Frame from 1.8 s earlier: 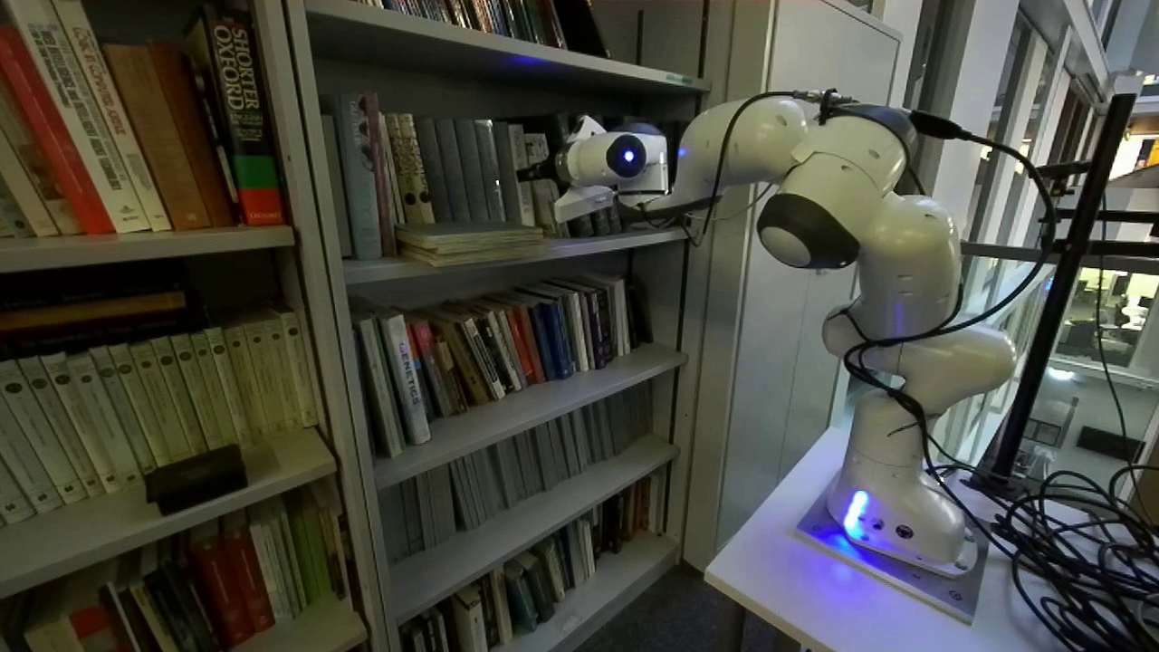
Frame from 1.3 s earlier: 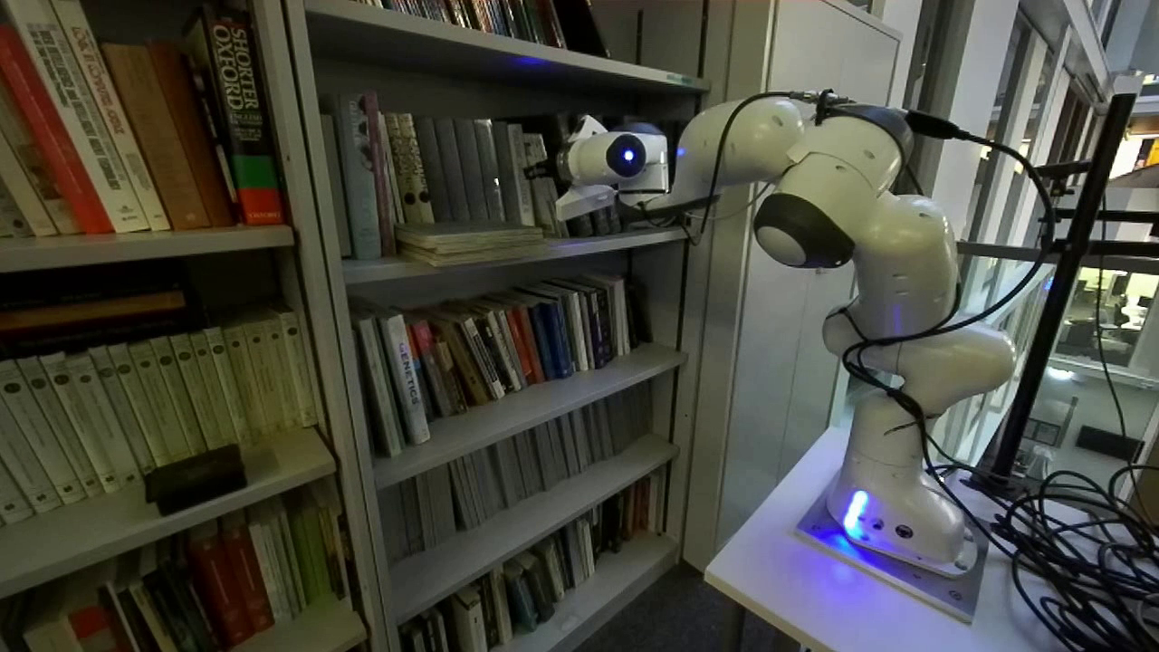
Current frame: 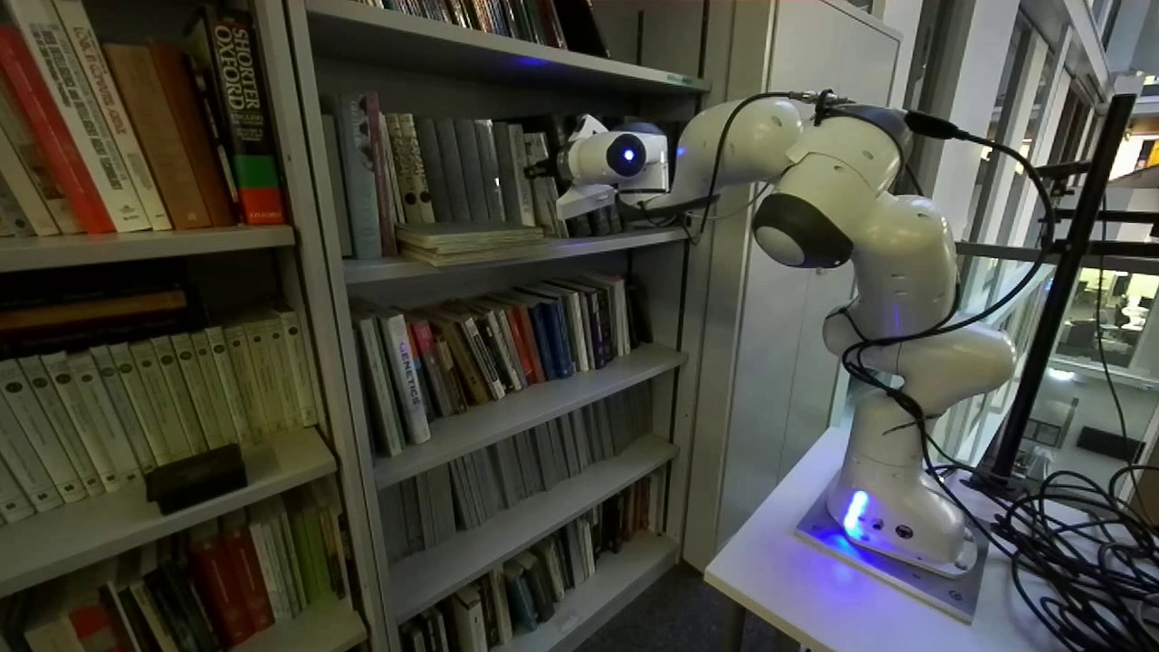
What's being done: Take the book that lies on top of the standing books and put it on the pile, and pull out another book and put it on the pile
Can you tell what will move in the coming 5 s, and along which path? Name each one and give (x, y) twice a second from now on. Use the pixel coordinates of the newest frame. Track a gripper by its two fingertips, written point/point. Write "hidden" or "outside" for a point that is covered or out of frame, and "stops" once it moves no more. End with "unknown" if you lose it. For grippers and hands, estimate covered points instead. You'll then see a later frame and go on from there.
gripper: (546, 165)/(526, 171) (550, 165)/(519, 175) (551, 163)/(521, 170) (548, 158)/(535, 161) (548, 157)/(535, 160) (554, 156)/(536, 159) (555, 156)/(551, 156) stops

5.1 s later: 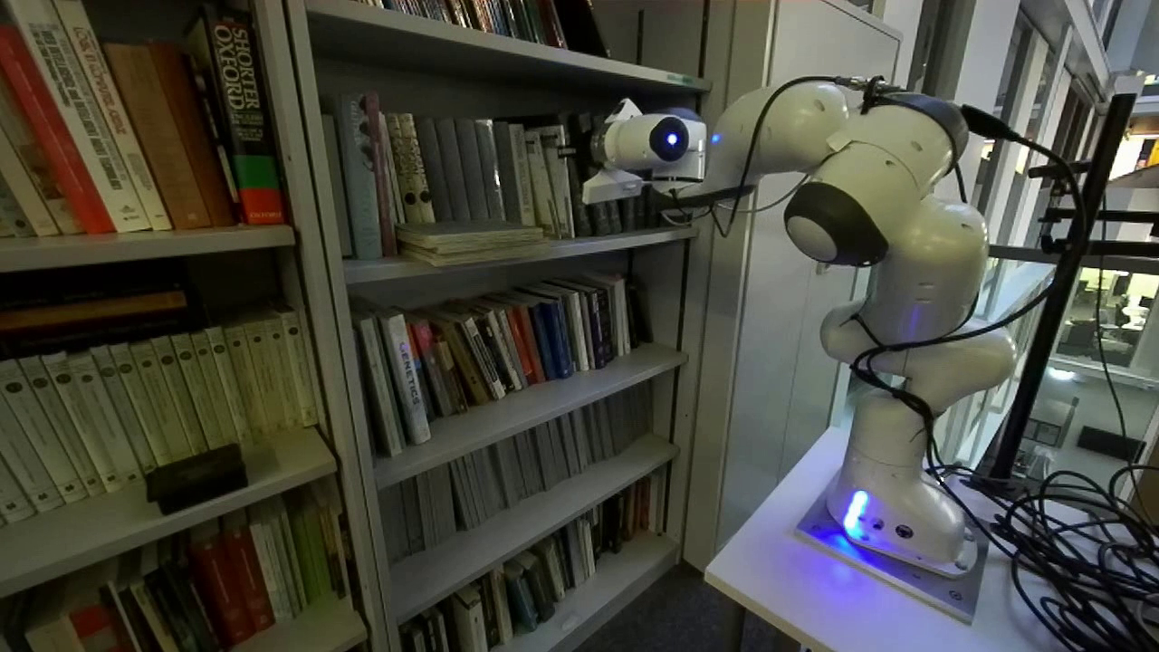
thin white paperback book: (540, 177) (553, 164) (562, 144) (566, 130) (570, 134) (574, 131) (577, 129) (579, 120) (574, 96) (546, 64) (532, 12)
gripper: (563, 151)/(560, 151) (578, 136)/(575, 136) (584, 111)/(581, 112) (581, 89)/(579, 91) (578, 93)/(576, 95) (572, 99)/(570, 102) (570, 98)/(569, 101) (585, 76)/(583, 79) (580, 47)/(578, 51) (561, 7)/(559, 11) outside

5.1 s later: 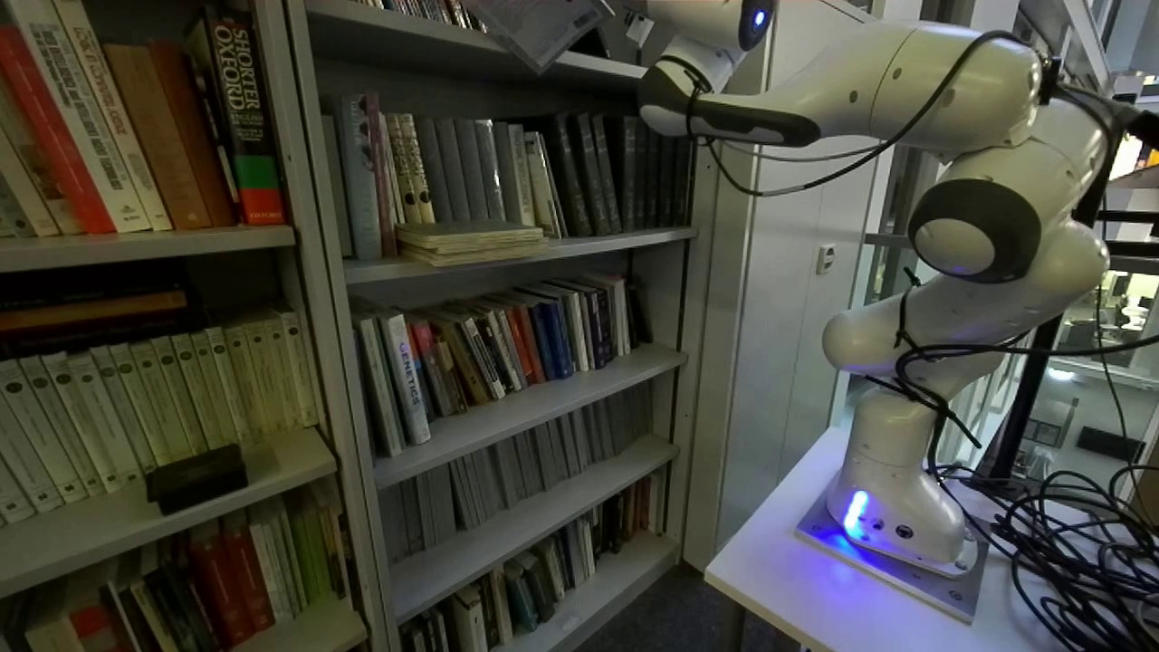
thin white paperback book: (531, 5) hidden hidden hidden hidden (569, 35) (579, 82) (573, 110) (574, 123) (566, 126) (536, 116)
gripper: outside outside outside outside outside outside (581, 43)/(581, 48) (576, 73)/(576, 78) (590, 88)/(590, 93) (577, 92)/(576, 96) (548, 74)/(548, 79)

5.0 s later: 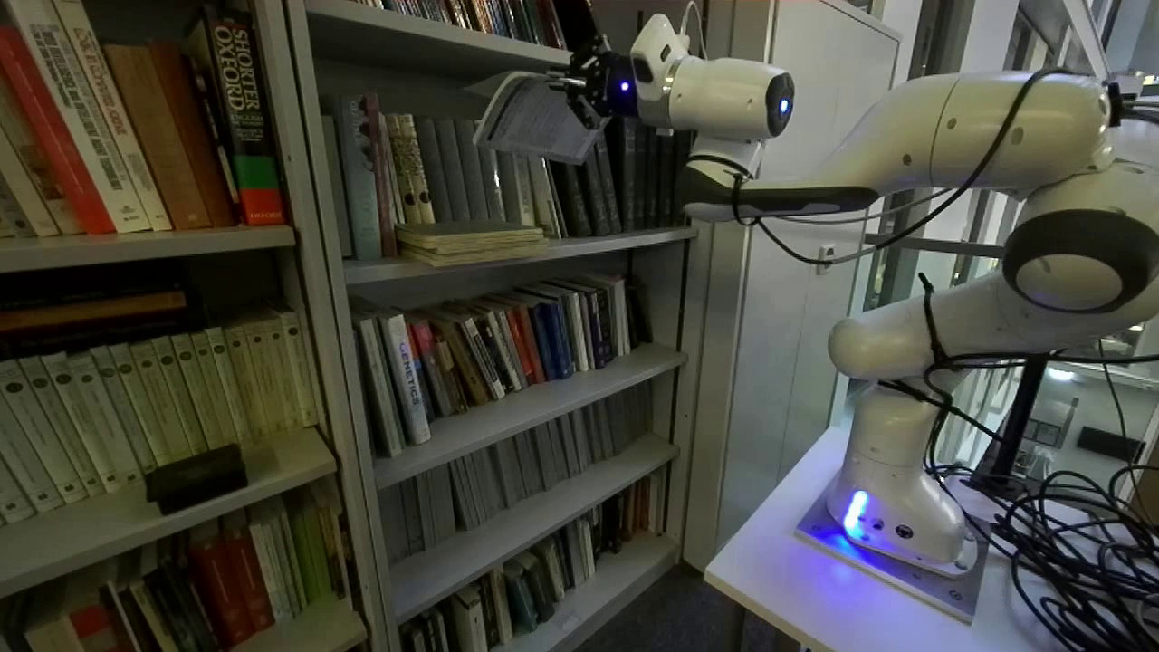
thin white paperback book: (536, 116) (518, 115) (501, 125) (487, 152) (478, 173) (477, 184) (476, 195) (471, 204) (464, 213) (463, 219) (465, 224)
gripper: (548, 74)/(548, 79) (527, 68)/(527, 73) (507, 93)/(507, 97) (491, 120)/(492, 125) (472, 147)/(472, 151) (471, 163)/(471, 167) (473, 168)/(474, 172) (464, 189)/(465, 192) (457, 206)/(458, 209) (453, 214)/(453, 217) (455, 231)/(455, 235)

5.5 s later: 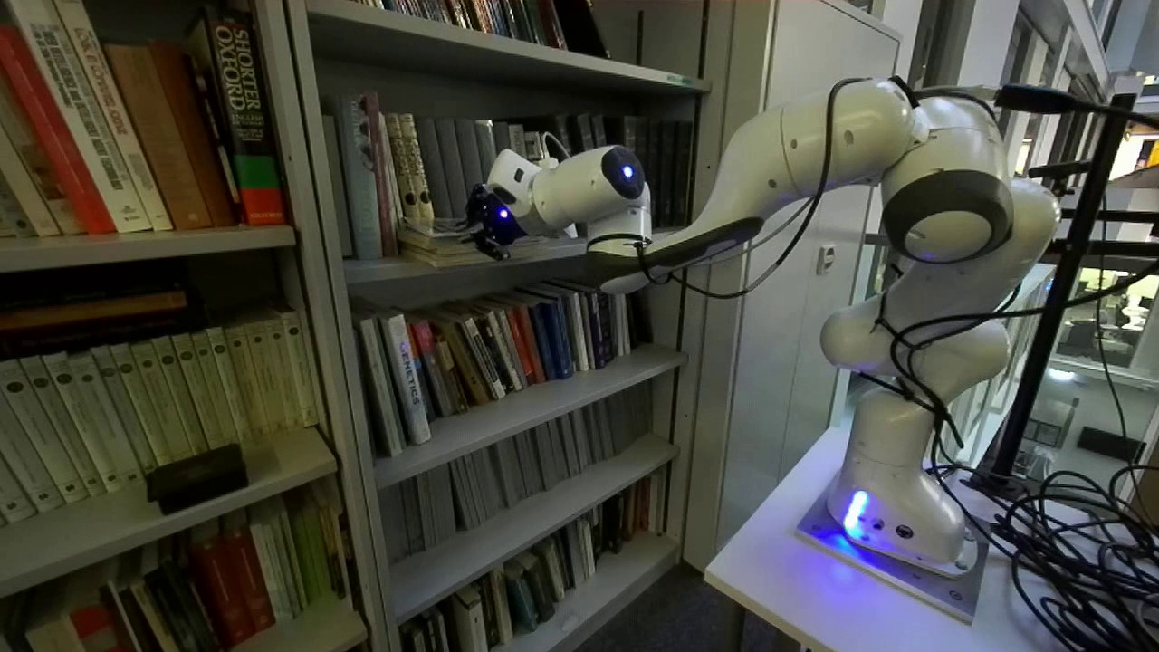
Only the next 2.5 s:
gripper: (457, 229)/(460, 237) (460, 208)/(473, 244) (485, 180)/(505, 228) (543, 202)/(569, 243) (564, 243)/(592, 275) (572, 275)/(596, 297)

